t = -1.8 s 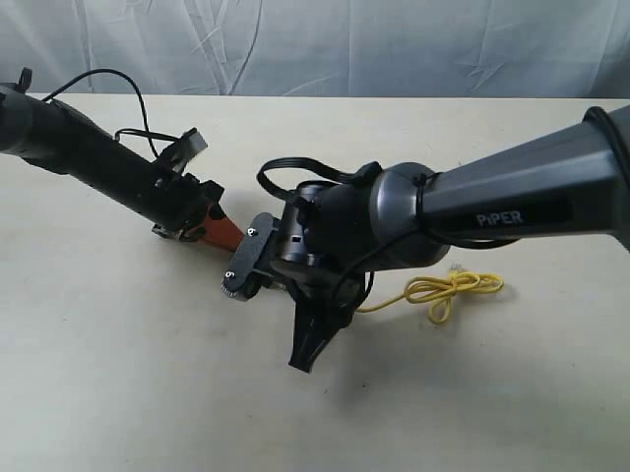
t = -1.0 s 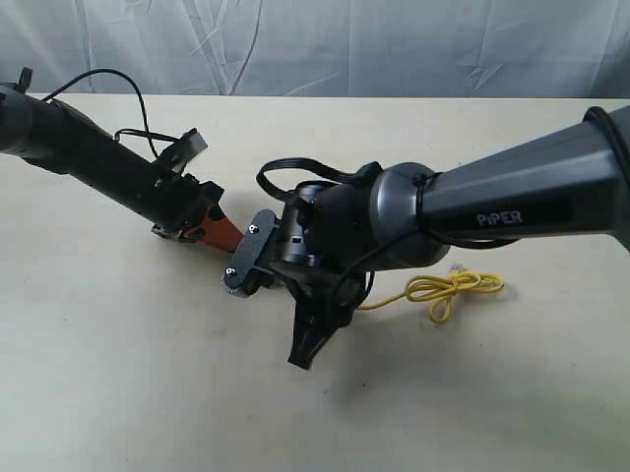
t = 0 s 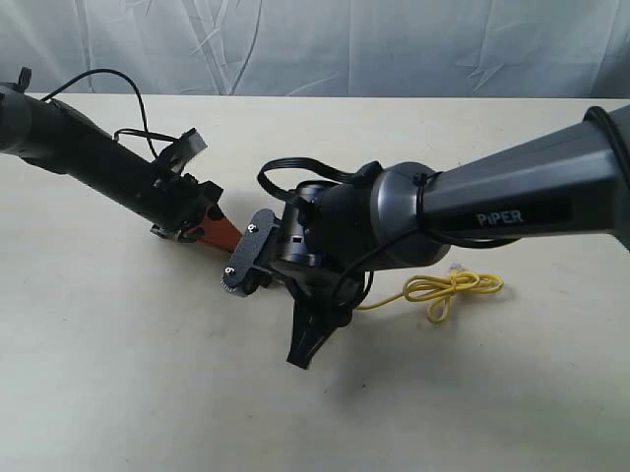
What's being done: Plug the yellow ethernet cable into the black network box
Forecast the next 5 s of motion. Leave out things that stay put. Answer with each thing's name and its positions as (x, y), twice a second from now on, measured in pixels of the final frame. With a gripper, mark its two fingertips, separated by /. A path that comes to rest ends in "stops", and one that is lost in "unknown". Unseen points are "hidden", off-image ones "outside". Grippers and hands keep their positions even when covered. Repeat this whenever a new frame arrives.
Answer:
yellow ethernet cable: (412, 294) (408, 288) (411, 292) (413, 296) (419, 304) (422, 309) (422, 309) (422, 309) (424, 309) (424, 305) (422, 301)
robot's left gripper: (244, 251)/(244, 251) (244, 251)/(244, 251) (243, 252)/(244, 251) (243, 252)/(244, 251) (243, 252)/(244, 252) (243, 252)/(243, 252) (243, 252)/(243, 252) (243, 252)/(243, 252) (243, 249)/(243, 249) (245, 234)/(245, 234) (253, 232)/(253, 232)
robot's right gripper: (332, 300)/(333, 298) (329, 291)/(330, 289) (341, 304)/(342, 301) (336, 293)/(337, 290) (342, 310)/(345, 306) (332, 315)/(349, 292) (319, 321)/(337, 302) (318, 317)/(334, 299) (332, 308)/(334, 306) (335, 303)/(337, 300) (327, 294)/(329, 292)

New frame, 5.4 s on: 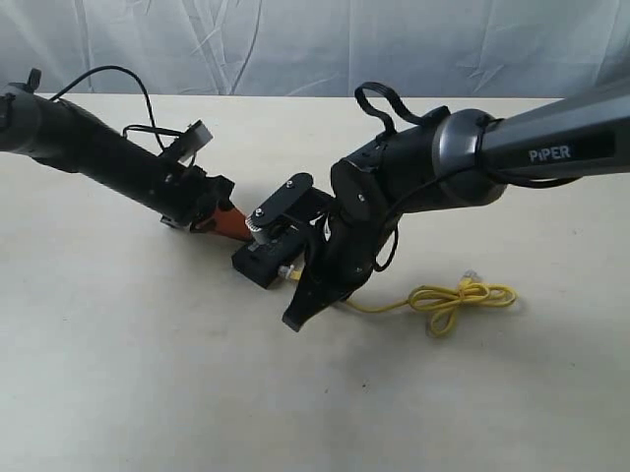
yellow ethernet cable: (418, 299) (419, 301) (427, 301) (432, 299) (431, 297) (424, 297) (420, 301) stops
black network box: (273, 254) (276, 258) (276, 258) (279, 258) (280, 260) (277, 262) stops
robot's left gripper: (257, 237)/(257, 236) (263, 241)/(264, 241) (264, 241)/(264, 241) (263, 247)/(263, 247) (264, 250)/(264, 250) (263, 250)/(263, 250) (263, 249)/(263, 249) (264, 251)/(264, 251) (210, 222)/(211, 222) (114, 186)/(114, 186) outside
robot's right gripper: (324, 292)/(326, 290) (326, 294)/(327, 292) (332, 299)/(334, 297) (330, 295)/(331, 293) (338, 289)/(340, 287) (324, 298)/(326, 296) (321, 301)/(322, 298) (303, 310)/(324, 282) (332, 254)/(335, 252) (470, 227)/(470, 227) (620, 210)/(621, 210)

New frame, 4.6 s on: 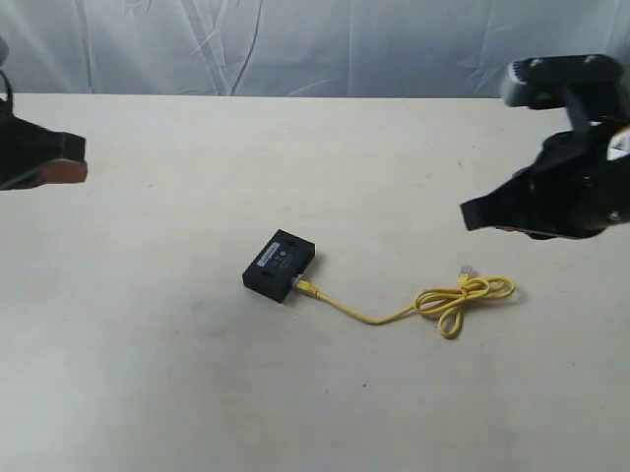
robot's left gripper: (89, 173)/(90, 173) outside outside outside outside outside outside outside outside outside outside
robot's right gripper: (492, 220)/(493, 220) outside outside outside outside outside stops

